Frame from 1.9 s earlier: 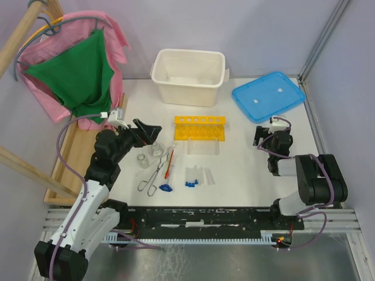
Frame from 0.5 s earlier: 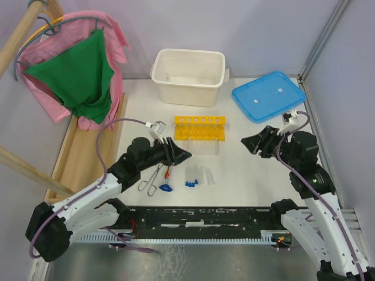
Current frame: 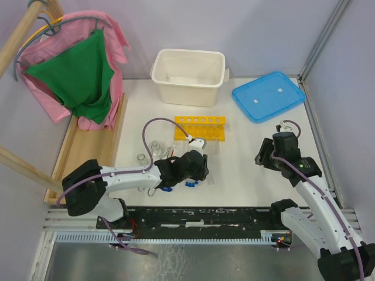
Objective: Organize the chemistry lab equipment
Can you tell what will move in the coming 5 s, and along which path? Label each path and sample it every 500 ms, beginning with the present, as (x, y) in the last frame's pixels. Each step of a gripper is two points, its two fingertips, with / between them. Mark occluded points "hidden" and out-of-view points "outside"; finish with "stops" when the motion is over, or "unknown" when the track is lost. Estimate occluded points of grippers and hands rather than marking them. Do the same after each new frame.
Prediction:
robot's left gripper: (202, 169)/(208, 171) (205, 166)/(210, 167) (207, 180)/(212, 181) (206, 180)/(210, 180) (205, 182)/(209, 182) (206, 182)/(208, 182) (207, 178)/(209, 178) (200, 182)/(202, 183) (205, 179)/(206, 180) stops
robot's right gripper: (256, 159)/(266, 161) (257, 158)/(267, 161) (258, 158)/(268, 161) (258, 158)/(268, 161) (258, 158)/(268, 161) (257, 158)/(267, 161) (249, 160)/(258, 162) (224, 159)/(228, 159) (206, 172)/(211, 170) (205, 171)/(210, 169) (205, 167)/(209, 165)

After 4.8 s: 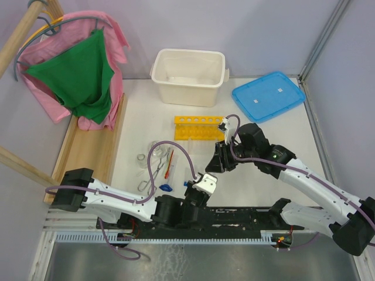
clear glass test tube: (203, 174) (202, 173) (202, 173) (202, 173) hidden hidden hidden (220, 124) (220, 125) stops
robot's left gripper: (204, 177)/(206, 178) (203, 178)/(205, 179) (203, 178)/(205, 179) (197, 177)/(207, 181) (191, 156)/(205, 159) (196, 136)/(207, 138) (184, 140)/(195, 141) (184, 145)/(194, 146) stops
robot's right gripper: (206, 169)/(210, 167) (206, 165)/(208, 164) (206, 165)/(208, 164) (208, 165)/(208, 165) (212, 138)/(212, 138) (221, 113)/(221, 113) (227, 115)/(227, 115) (222, 117)/(222, 117) (222, 116)/(222, 116) (222, 118)/(222, 118) (218, 121)/(222, 120)

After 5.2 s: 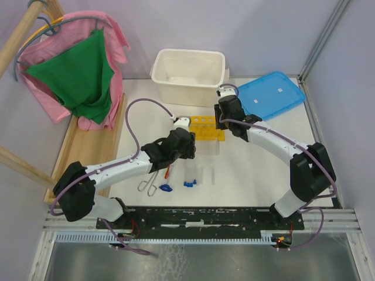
clear glass test tube: (213, 176) (213, 176) hidden hidden hidden hidden hidden hidden (200, 160) stops
robot's left gripper: (185, 147)/(195, 149) (202, 163)/(210, 166) (210, 175)/(218, 178) (209, 179)/(217, 182) (208, 180)/(215, 182) (211, 181)/(211, 181) (201, 167)/(201, 167) (202, 169)/(202, 169) (199, 165)/(199, 165) stops
robot's right gripper: (217, 121)/(223, 120) (243, 124)/(249, 124) (252, 137)/(258, 138) (252, 140)/(258, 140) (251, 140)/(257, 140) (245, 143)/(251, 143) (218, 143)/(222, 142) (204, 152)/(207, 151) (203, 153)/(206, 152) (202, 152)/(203, 151) (202, 154)/(203, 153)

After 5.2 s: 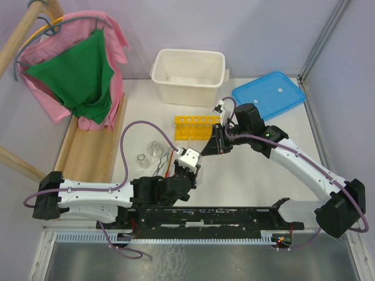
clear glass test tube: (199, 160) (199, 160) (200, 158) (210, 145) (212, 137) (212, 130) stops
robot's left gripper: (199, 164)/(199, 164) (199, 165)/(199, 165) (195, 163)/(202, 166) (189, 165)/(198, 169) (180, 158)/(188, 159) (180, 158)/(188, 159) (181, 158)/(189, 159) (183, 160)/(192, 161) (194, 168)/(199, 169) (202, 176)/(207, 177) (200, 178)/(204, 179)
robot's right gripper: (201, 154)/(203, 153) (201, 153)/(203, 153) (202, 153)/(202, 153) (214, 137)/(214, 137) (215, 122)/(215, 122) (213, 117)/(213, 117) (212, 120)/(212, 120) (210, 120)/(215, 119) (236, 123)/(242, 123) (244, 137)/(249, 137) (244, 138)/(249, 138)

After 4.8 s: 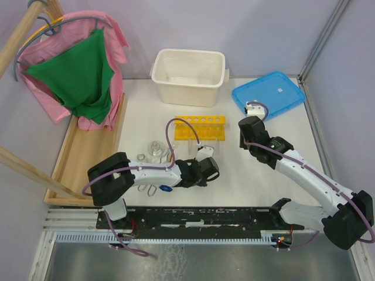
clear glass test tube: hidden hidden (212, 166) (201, 163) (200, 164) (197, 164) (200, 160) (205, 153) (206, 138) (204, 124) (203, 124)
robot's left gripper: (200, 177)/(204, 179) (203, 178)/(203, 178) (209, 173)/(209, 173) (200, 169)/(200, 169) (200, 168)/(200, 168) (199, 166)/(199, 166) (199, 166)/(199, 166) (191, 165)/(202, 170) (175, 157)/(184, 157) stops
robot's right gripper: (243, 138)/(249, 138) (241, 140)/(247, 140) (222, 138)/(228, 137) (204, 152)/(210, 150) (200, 154)/(204, 153) (199, 158)/(202, 156) (200, 157)/(200, 157) (205, 151)/(205, 151) (209, 128)/(209, 128) (204, 119)/(204, 119) (204, 118)/(204, 118)

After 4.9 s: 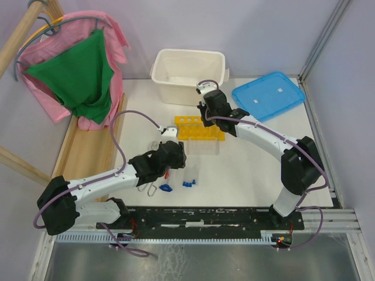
clear glass test tube: (196, 174) (196, 174) (196, 174) (196, 174) hidden hidden hidden hidden (204, 164) (195, 162) (193, 161)
robot's left gripper: (177, 156)/(185, 157) (178, 156)/(186, 157) (178, 157)/(187, 158) (185, 164)/(191, 165) (196, 174)/(202, 176) (196, 177)/(201, 178) (196, 179)/(201, 180) (198, 180)/(200, 180) (203, 168)/(204, 168) (192, 164)/(193, 165) (193, 164)/(194, 164)
robot's right gripper: (205, 117)/(205, 117) (204, 120)/(204, 120) (202, 122)/(206, 121) (218, 120)/(222, 119) (239, 135)/(244, 135) (240, 136)/(245, 136) (240, 137)/(244, 136) (237, 139)/(241, 139) (217, 139)/(222, 138) (197, 150)/(201, 148) (194, 151)/(197, 149)

